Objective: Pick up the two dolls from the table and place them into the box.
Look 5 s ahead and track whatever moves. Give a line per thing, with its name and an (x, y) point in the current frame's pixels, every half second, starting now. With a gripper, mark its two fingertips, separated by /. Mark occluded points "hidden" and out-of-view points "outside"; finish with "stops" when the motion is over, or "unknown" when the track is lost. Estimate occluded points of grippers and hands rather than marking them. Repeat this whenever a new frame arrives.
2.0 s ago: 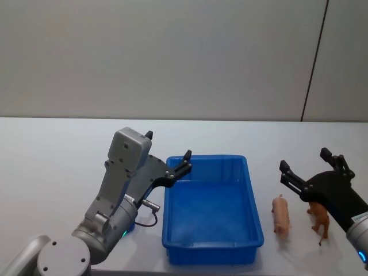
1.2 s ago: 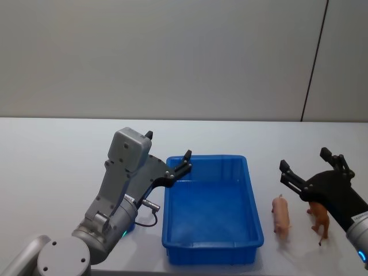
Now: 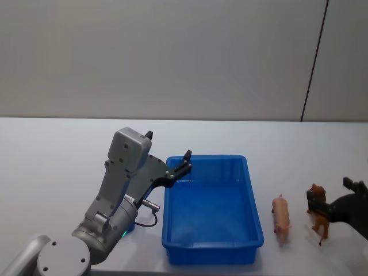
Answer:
brown toy lion: (319, 211) (318, 211) (318, 211) (315, 196) (310, 171) (272, 181) (233, 191) (206, 197) (197, 198) (193, 199) (193, 199)
robot's right gripper: (307, 195)/(341, 182) (303, 215)/(335, 201) (303, 222)/(326, 213) (309, 208)/(320, 204) (301, 177)/(313, 174) (265, 165)/(276, 160) (230, 179)/(243, 171) (219, 190)/(245, 173) (244, 187)/(275, 170) (267, 200)/(298, 183) (272, 223)/(302, 206)

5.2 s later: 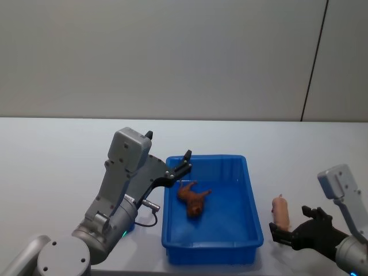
pink toy pig: (281, 217) (281, 217) (278, 216) (278, 202) (275, 166) (247, 179) (214, 217) (197, 228) stops
robot's left gripper: (149, 133)/(185, 151) (149, 133)/(185, 151) (149, 133)/(185, 151) (149, 133)/(185, 151) (149, 133)/(185, 151) (149, 133)/(185, 151) (149, 133)/(185, 151) (149, 133)/(185, 151) (148, 135)/(185, 153) (131, 155)/(169, 170) (110, 180)/(148, 193)
robot's right gripper: (271, 229)/(301, 212) (266, 228)/(294, 213) (268, 226)/(283, 219) (271, 211)/(282, 206) (266, 176)/(278, 172) (242, 179)/(253, 173) (222, 201)/(245, 186) (238, 198)/(268, 178) (255, 192)/(285, 173) (260, 189)/(290, 171) (262, 189)/(292, 170)

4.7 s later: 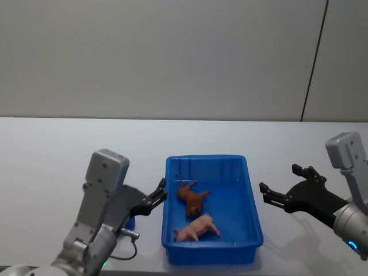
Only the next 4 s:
small blue toy: (125, 221) (125, 221) (125, 221) (123, 220) (121, 218) (119, 216) (129, 181) (162, 148) (229, 209)
robot's left gripper: (121, 167)/(159, 180) (107, 187)/(144, 200) (107, 201)/(141, 215) (107, 208)/(139, 221) (109, 209)/(131, 219) (112, 208)/(127, 215) (124, 172)/(137, 180) (157, 138)/(172, 148) (176, 120)/(203, 138)

